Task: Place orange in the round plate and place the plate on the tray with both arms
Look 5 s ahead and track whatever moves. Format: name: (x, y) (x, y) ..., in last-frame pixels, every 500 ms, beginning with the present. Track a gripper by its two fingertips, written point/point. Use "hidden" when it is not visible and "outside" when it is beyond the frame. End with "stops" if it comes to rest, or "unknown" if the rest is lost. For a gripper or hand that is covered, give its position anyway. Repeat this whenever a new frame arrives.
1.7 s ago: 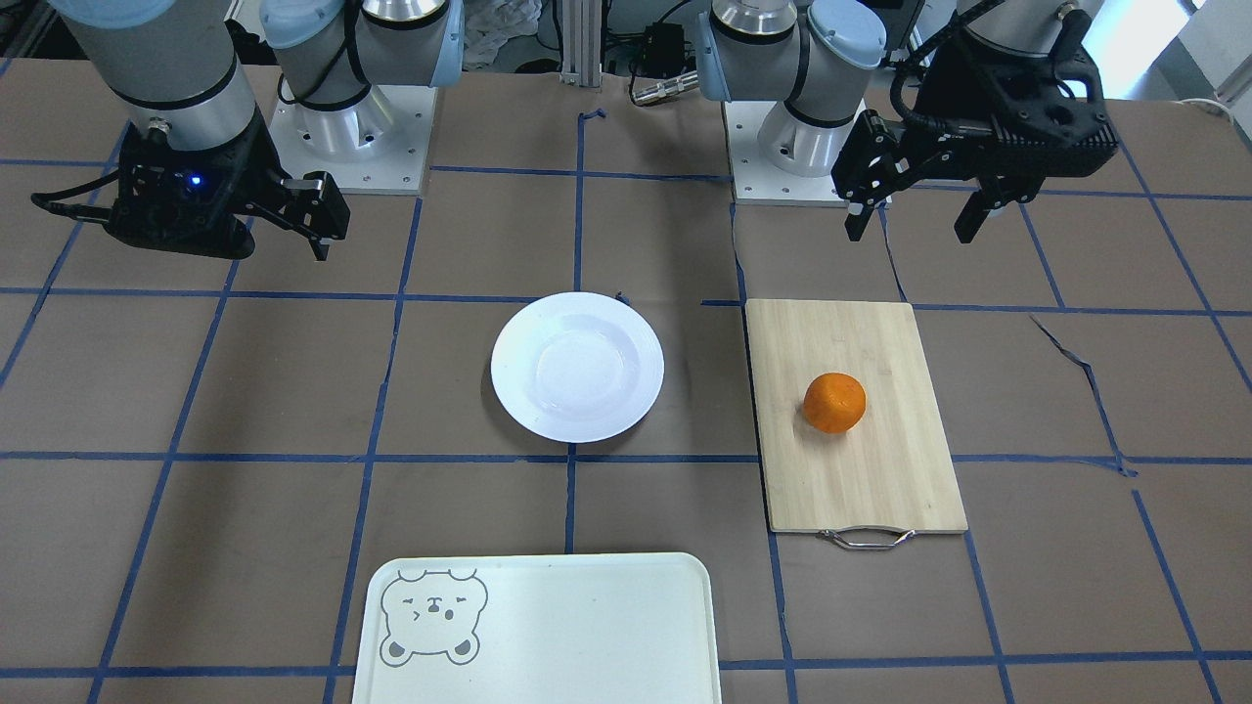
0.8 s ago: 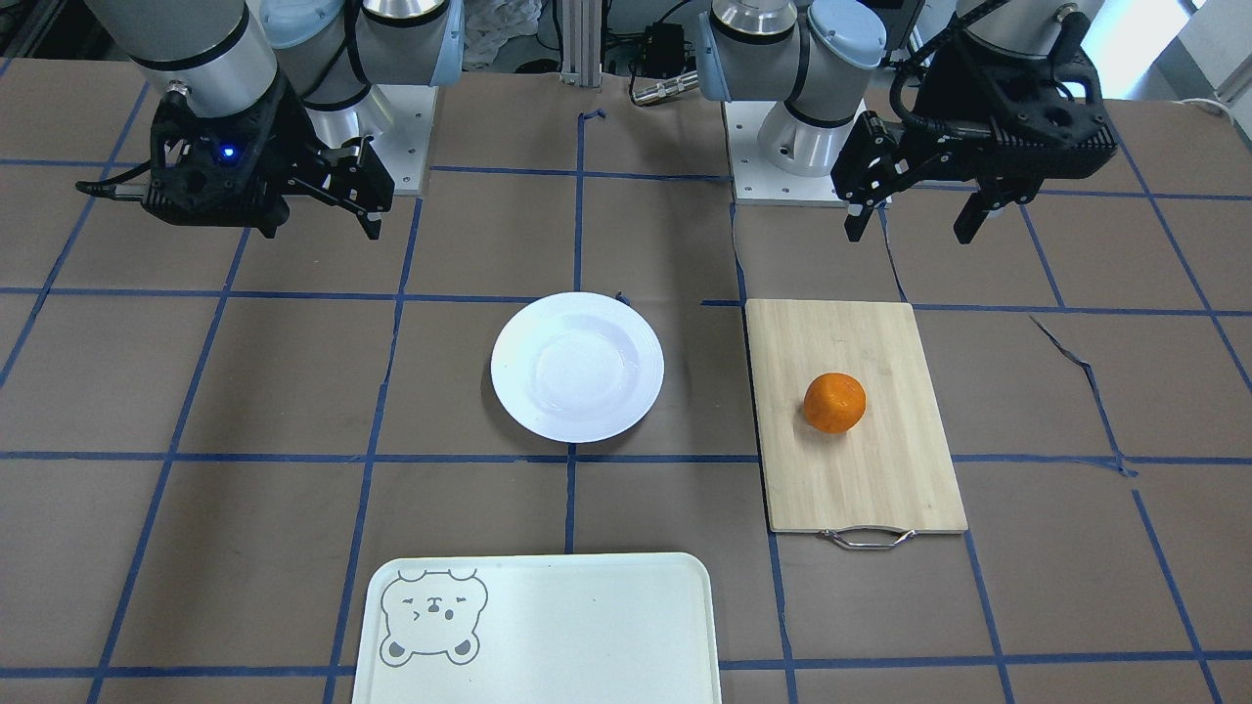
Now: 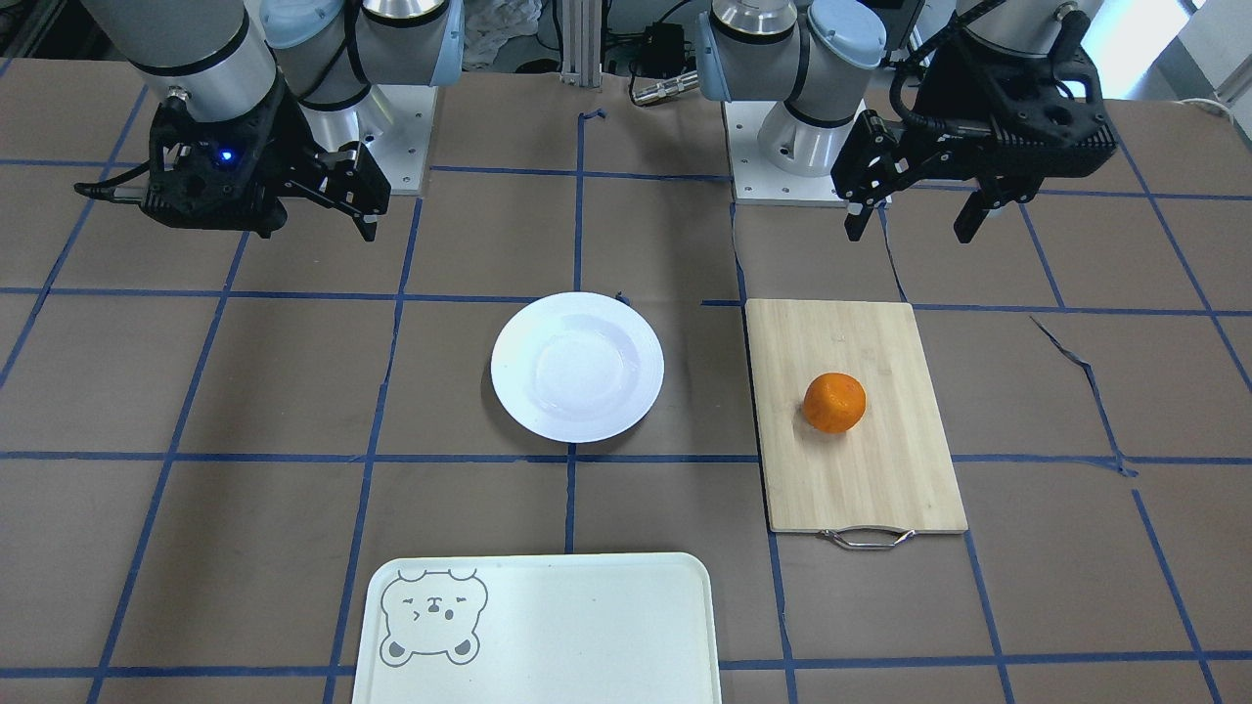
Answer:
orange: (833, 403) (833, 403) (833, 403) (833, 403) (833, 403) (833, 403) (833, 403) (833, 403) (778, 388) (680, 363) (613, 351)
robot's left gripper: (960, 232)/(859, 233) (959, 232)/(858, 233) (959, 232)/(858, 233) (959, 232)/(858, 233) (958, 243)/(860, 245) (909, 347)/(828, 349) (875, 397)/(804, 398) (871, 393)/(804, 392) (854, 393)/(802, 391) (736, 360)/(686, 353) (624, 327)/(574, 323)

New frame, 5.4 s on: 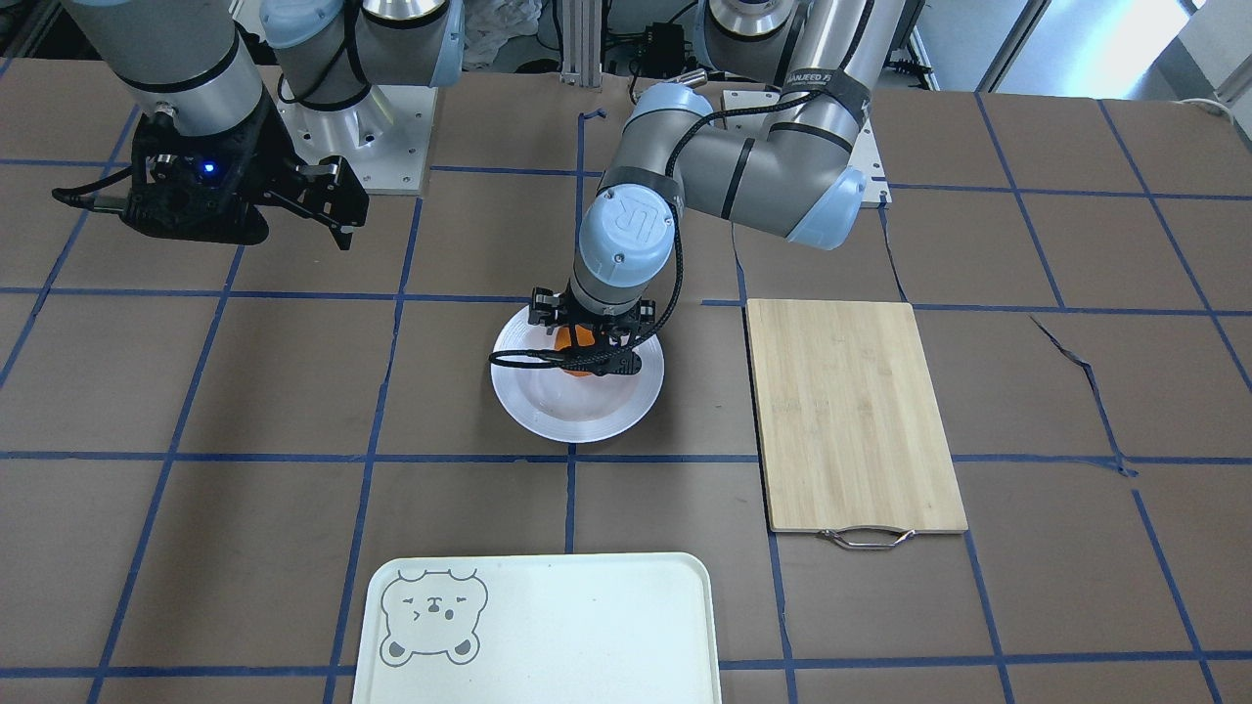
orange: (575, 348) (572, 350) (569, 352) (569, 352) (569, 352) (569, 352) (569, 352) (586, 369) (610, 394) (610, 456) (602, 530)
white round plate: (577, 366) (577, 366) (577, 366) (577, 366) (577, 366) (577, 366) (577, 366) (578, 376) (581, 391) (579, 460) (577, 548)
robot's left gripper: (614, 327)/(558, 323) (659, 310)/(582, 308) (723, 204)/(632, 199) (830, 221)/(729, 219) (896, 250)/(795, 250) (906, 242)/(806, 242) (897, 218)/(801, 219) (897, 206)/(802, 208) stops
robot's right gripper: (348, 247)/(252, 240) (343, 255)/(249, 248) (357, 329)/(268, 326) (439, 396)/(366, 402) (496, 414)/(435, 428) (546, 401)/(491, 425) (558, 396)/(507, 419) (548, 405)/(525, 416) (538, 415)/(533, 418) (545, 440)/(540, 442) (523, 546)/(518, 548)

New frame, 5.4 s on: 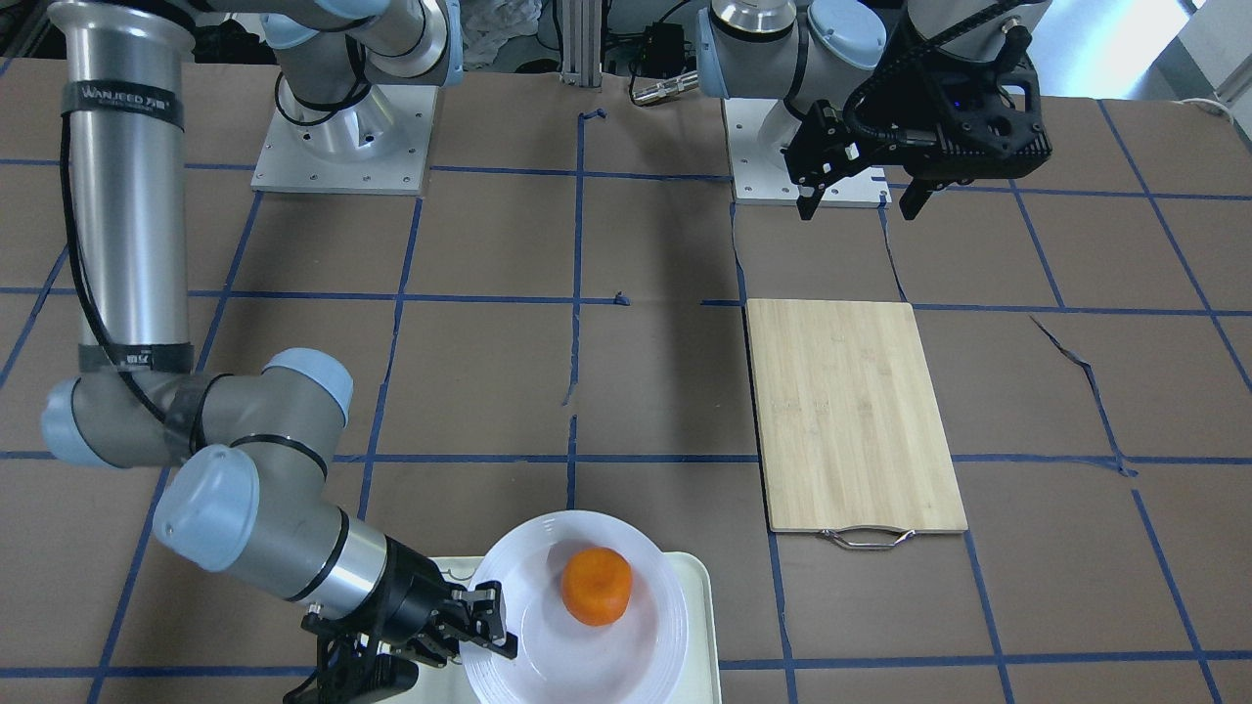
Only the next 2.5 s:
orange: (597, 585) (598, 633) (600, 642) stops
white round plate: (575, 612) (579, 646) stops
robot's right gripper: (519, 643)/(514, 645) (522, 691)/(517, 693) (520, 694)/(502, 698) (474, 700)/outside (411, 582)/(329, 582) (409, 406)/(316, 402)

